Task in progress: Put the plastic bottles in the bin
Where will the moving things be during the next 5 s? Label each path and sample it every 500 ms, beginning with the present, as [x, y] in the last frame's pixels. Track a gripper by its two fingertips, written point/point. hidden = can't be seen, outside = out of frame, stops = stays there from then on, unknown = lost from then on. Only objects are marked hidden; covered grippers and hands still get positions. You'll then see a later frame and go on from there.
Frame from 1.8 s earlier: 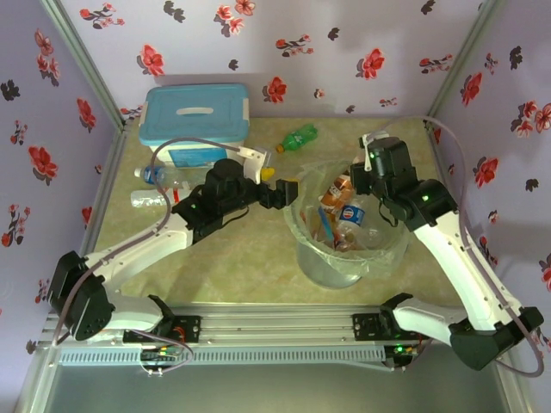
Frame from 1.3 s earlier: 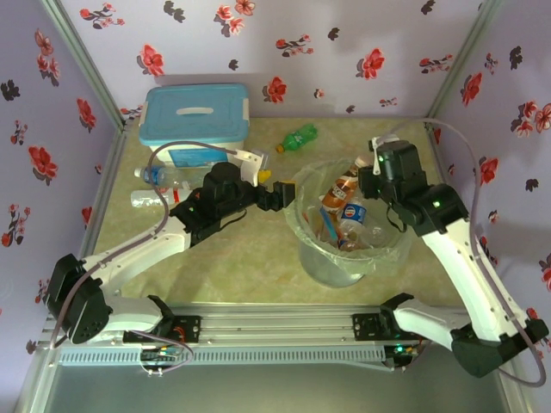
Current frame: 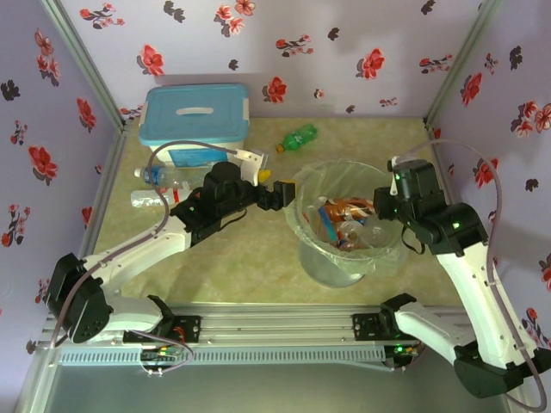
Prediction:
brown coffee bottle: [353, 209] [342, 212] [337, 214] stops
white bottle with red cap: [163, 197] [163, 197] [163, 197] [163, 197] [163, 197] [161, 203] [159, 209] [170, 173] [216, 155] [236, 160] [251, 168]
robot's left gripper: [270, 170]/[295, 178] [269, 170]/[294, 178] [200, 170]/[229, 163] [145, 212]/[156, 185] [151, 204]/[157, 178] [153, 205]/[155, 187] [151, 212]/[152, 198] [151, 177]/[155, 163] [209, 134]/[220, 133] [240, 150]/[249, 156] [252, 152]/[260, 159]
robot's right gripper: [380, 195]/[389, 195] [364, 208]/[380, 207] [355, 172]/[376, 172] [357, 182]/[380, 181] [364, 190]/[387, 189] [365, 192]/[389, 190] [387, 173]/[413, 176] [369, 163]/[392, 165] [319, 136]/[336, 136] [250, 140]/[267, 136] [237, 144]/[249, 141]

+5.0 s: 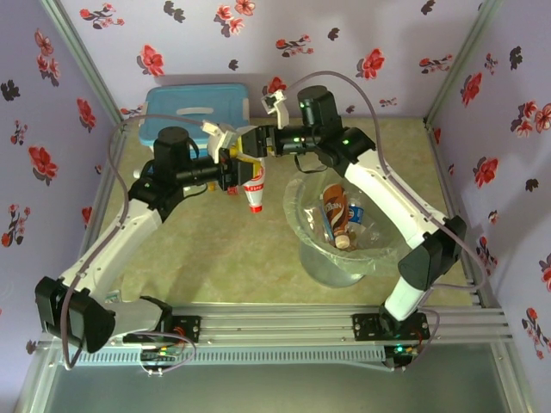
white bottle with red cap: [251, 168] [280, 134] [370, 114] [381, 160] [371, 178] [369, 194] stops
robot's left gripper: [252, 152]/[260, 159] [241, 143]/[259, 158] [268, 157]/[290, 167] [281, 164]/[305, 174] [284, 166]/[307, 176] [288, 165]/[311, 174] [289, 165]/[313, 174] [290, 164]/[313, 174] [291, 164]/[314, 173] [279, 146]/[305, 153] [258, 115]/[287, 122]
robot's right gripper: [237, 144]/[249, 141] [262, 116]/[272, 114] [390, 83]/[406, 82] [366, 146]/[379, 145] [360, 148]/[372, 144] [362, 174]/[377, 171] [375, 132]/[393, 131] [368, 137]/[372, 137] [370, 158]/[375, 158] [354, 145]/[373, 144] [355, 140]/[377, 140]

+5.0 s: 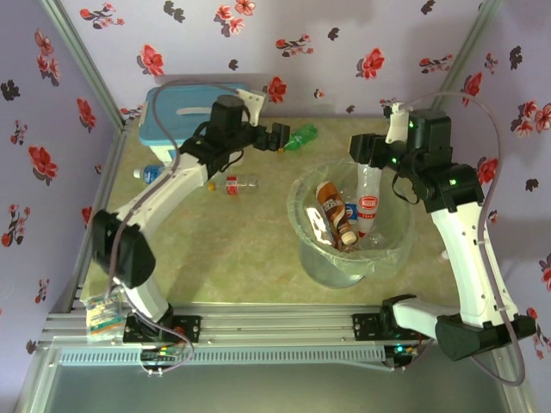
green bottle: [298, 138] [298, 138] [298, 138] [298, 138] [297, 139] [297, 127] [278, 109] [266, 107] [267, 114] [271, 114] [346, 134]
robot's left gripper: [256, 116]/[286, 123] [279, 120]/[304, 129] [282, 133]/[305, 142] [280, 135]/[296, 139] [281, 139]/[293, 142] [280, 138]/[292, 141] [258, 109]/[272, 110] [240, 126]/[252, 127] [248, 138]/[259, 138] [218, 145]/[240, 138] [198, 189]/[214, 172]
robot's right gripper: [355, 140]/[377, 140] [360, 150]/[382, 151] [368, 159]/[392, 160] [373, 159]/[398, 161] [375, 161]/[399, 164] [372, 162]/[397, 165] [352, 141]/[372, 145] [278, 109]/[303, 111] [258, 104]/[275, 107] [274, 88]/[289, 89] [337, 116]/[358, 111]

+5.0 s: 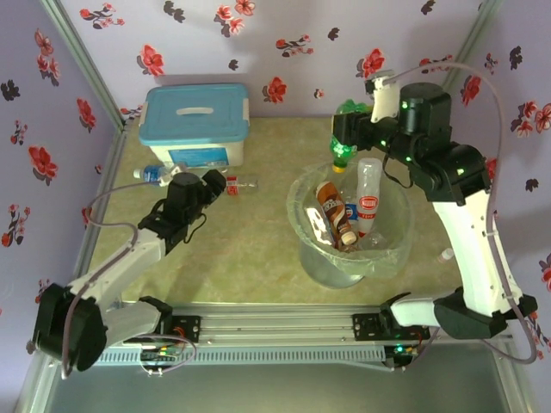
white bottle with red cap: [368, 196] [368, 194] [373, 198] [379, 199] [383, 198] stops
green bottle: [346, 134] [344, 169] [348, 184] [350, 189] [351, 195] [352, 200] stops
clear cola bottle with yellow cap: [235, 184] [235, 184] [235, 184] [235, 182] [235, 182] [236, 182] [234, 172] [245, 168] [250, 167] [253, 159] [306, 132]
robot's left gripper: [198, 190]/[214, 172] [205, 198]/[217, 178] [215, 197]/[225, 177] [220, 191]/[227, 173] [222, 187]/[226, 173] [223, 186]/[228, 175] [213, 171]/[221, 161] [227, 159]/[235, 153] [234, 160]/[241, 155] [230, 161]/[242, 151] [218, 163]/[233, 152]
robot's right gripper: [337, 117]/[358, 111] [331, 150]/[350, 143] [336, 156]/[364, 147] [335, 151]/[346, 148] [335, 156]/[355, 150] [336, 154]/[358, 148] [311, 161]/[330, 153] [266, 160]/[287, 145] [248, 176]/[264, 164] [249, 170]/[261, 162] [305, 142]/[320, 135]

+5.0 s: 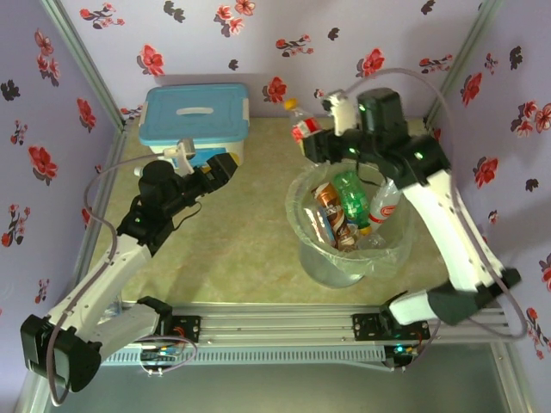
white bottle with red cap: [387, 198] [387, 200] [386, 213] [386, 218] stops
green bottle: [352, 200] [351, 200] [351, 198] [356, 196] [368, 197] [368, 199] [367, 201] stops
clear cola bottle with yellow cap: [307, 132] [355, 179] [362, 213] [351, 230] stops
robot's left gripper: [219, 162]/[233, 152] [207, 168]/[225, 155] [196, 168]/[213, 153] [181, 172]/[199, 156] [167, 186]/[189, 169] [181, 204]/[185, 179] [193, 190]/[193, 165] [199, 183]/[198, 168] [200, 169]/[200, 156] [192, 177]/[196, 158] [204, 192]/[205, 168]
robot's right gripper: [304, 142]/[319, 135] [351, 187]/[367, 183] [362, 209]/[391, 203] [345, 213]/[358, 209] [343, 184]/[359, 180] [341, 178]/[359, 173] [342, 179]/[361, 174] [344, 179]/[363, 175] [342, 177]/[361, 172] [314, 170]/[332, 163] [341, 175]/[362, 168]

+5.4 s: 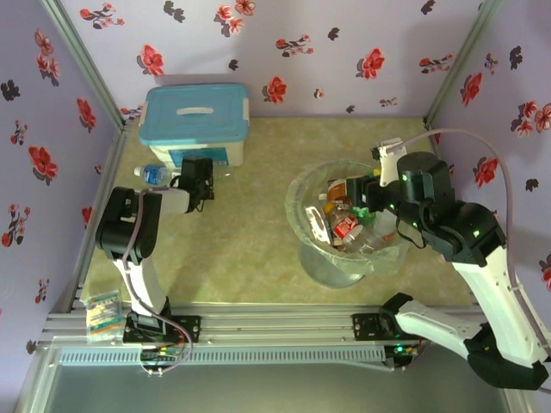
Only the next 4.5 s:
clear unlabelled bottle with white cap: [211, 176] [212, 167] [213, 159] [222, 150] [260, 144] [270, 139] [279, 132] [299, 136] [341, 173] [338, 193]
robot's left gripper: [208, 183]/[205, 161] [209, 176]/[206, 164] [211, 177]/[208, 165] [208, 149]/[211, 138] [253, 143]/[259, 137] [265, 140]/[270, 134] [270, 137]/[275, 132] [254, 140]/[262, 127] [165, 182]/[176, 161] [143, 195]/[157, 174]
robot's right gripper: [352, 178]/[375, 172] [363, 179]/[387, 173] [357, 175]/[381, 168] [318, 161]/[339, 151] [279, 159]/[302, 145] [275, 155]/[291, 146] [276, 152]/[287, 149] [297, 139]/[307, 137] [341, 187]/[355, 182] [347, 205]/[376, 192]

